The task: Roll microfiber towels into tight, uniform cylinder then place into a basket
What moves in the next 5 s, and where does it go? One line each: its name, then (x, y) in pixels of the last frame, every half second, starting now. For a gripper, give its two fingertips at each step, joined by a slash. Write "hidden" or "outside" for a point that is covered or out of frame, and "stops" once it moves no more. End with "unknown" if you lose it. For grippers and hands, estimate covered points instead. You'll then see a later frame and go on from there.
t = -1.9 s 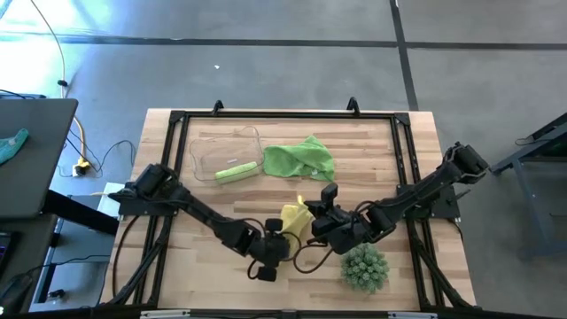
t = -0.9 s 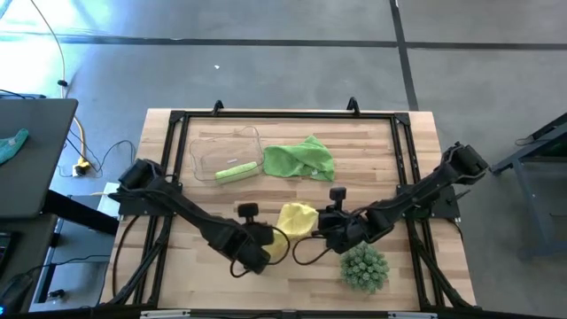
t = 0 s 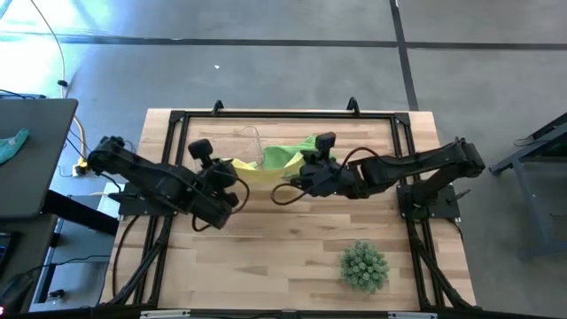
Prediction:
yellow microfiber towel: (266, 176) (273, 213) (278, 225) (283, 233) (285, 230) (285, 226) (285, 223) stops
robot's left gripper: (233, 160)/(233, 160) (243, 234)/(243, 234) (249, 267)/(249, 267) (247, 247)/(247, 247) (251, 230)/(251, 230) (249, 214)/(249, 214) (249, 209)/(249, 210) (247, 207)/(248, 211) (245, 213)/(246, 221) (247, 226)/(248, 233) (258, 241)/(258, 249)
robot's right gripper: (302, 151)/(302, 151) (306, 224)/(306, 224) (313, 252)/(313, 252) (309, 233)/(309, 233) (310, 221)/(310, 221) (311, 209)/(311, 209) (313, 204)/(312, 197) (307, 215)/(307, 208) (307, 214)/(307, 207) (306, 212)/(306, 205) (298, 196)/(299, 189)

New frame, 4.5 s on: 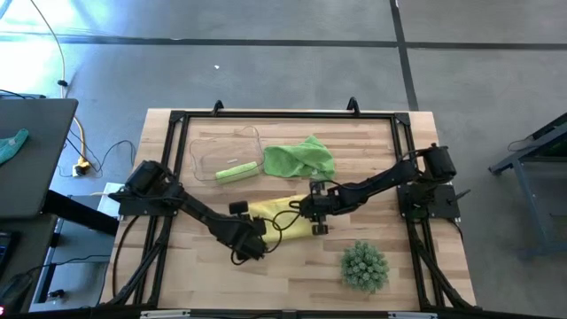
robot's left gripper: (247, 226)/(248, 233) (258, 241)/(258, 249) (255, 241)/(254, 249) (262, 248)/(262, 257) (264, 232)/(263, 240) (268, 248)/(268, 256) (269, 253)/(267, 262) (271, 257)/(269, 267) (270, 260)/(268, 270) (271, 263)/(268, 274) (267, 258)/(265, 269)
robot's right gripper: (306, 212)/(306, 205) (298, 196)/(299, 189) (309, 218)/(311, 211) (305, 193)/(305, 187) (295, 219)/(296, 212) (297, 215)/(298, 208) (306, 237)/(304, 230) (308, 258)/(304, 247) (306, 260)/(302, 251) (303, 255)/(303, 254) (296, 246)/(296, 246)

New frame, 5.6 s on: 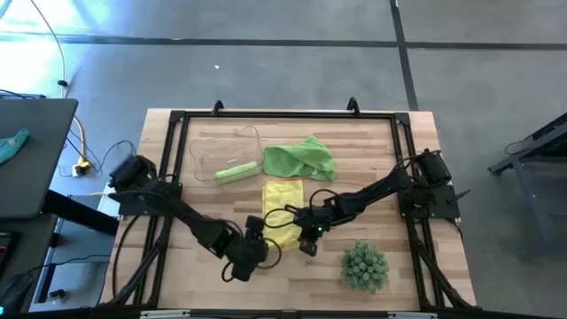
robot's left gripper: (266, 244)/(263, 254) (275, 252)/(271, 262) (280, 253)/(275, 263) (276, 235)/(273, 245) (273, 234)/(271, 244) (274, 234)/(273, 243) (274, 234)/(273, 244) (273, 240)/(271, 251) (272, 236)/(271, 245) (271, 238)/(271, 238) (270, 240)/(270, 241)

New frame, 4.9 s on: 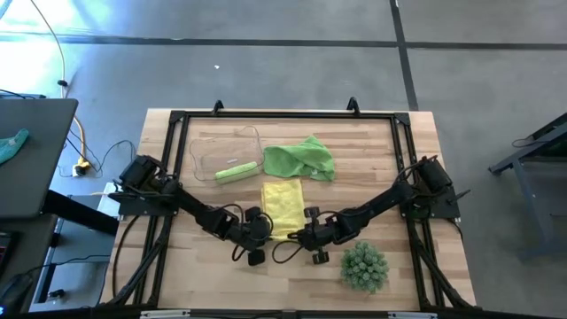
robot's left gripper: (271, 240)/(271, 241) (270, 242)/(270, 247) (272, 242)/(271, 250) (275, 234)/(274, 245) (276, 239)/(276, 239) (274, 231)/(274, 231) (275, 231)/(275, 231) (275, 232)/(275, 232) (269, 224)/(269, 233) (276, 226)/(274, 237) (279, 223)/(279, 231)
robot's right gripper: (304, 238)/(303, 235) (303, 243)/(303, 243) (300, 236)/(300, 236) (299, 235)/(299, 235) (302, 237)/(303, 234) (305, 241)/(303, 236) (300, 237)/(298, 229) (301, 230)/(299, 219) (304, 233)/(303, 223) stops

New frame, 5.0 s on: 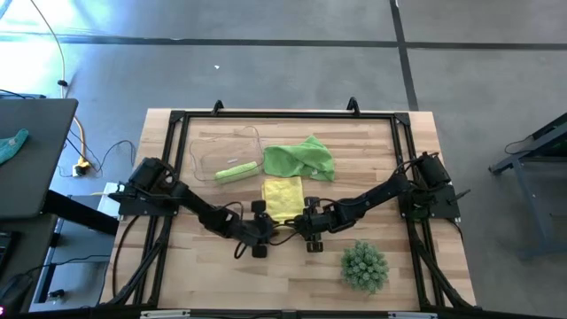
robot's right gripper: (303, 233)/(303, 222) (302, 229)/(302, 221) (309, 224)/(308, 218) (303, 229)/(301, 223) (302, 226)/(299, 218) (298, 222)/(295, 214) stops

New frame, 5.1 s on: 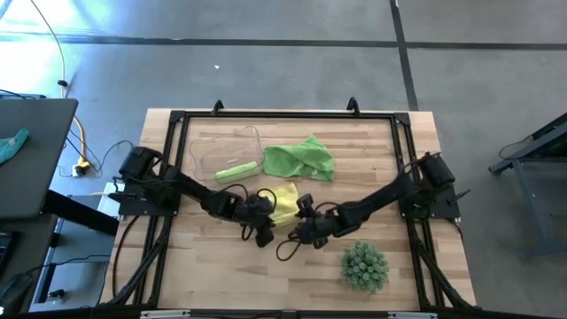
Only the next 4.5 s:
robot's left gripper: (271, 226)/(272, 228) (273, 226)/(274, 229) (276, 228)/(275, 237) (274, 220)/(275, 229) (272, 217)/(273, 222) (275, 223)/(276, 225) (276, 220)/(277, 222) (278, 220)/(279, 225) (276, 217)/(276, 223) (274, 215)/(275, 223)

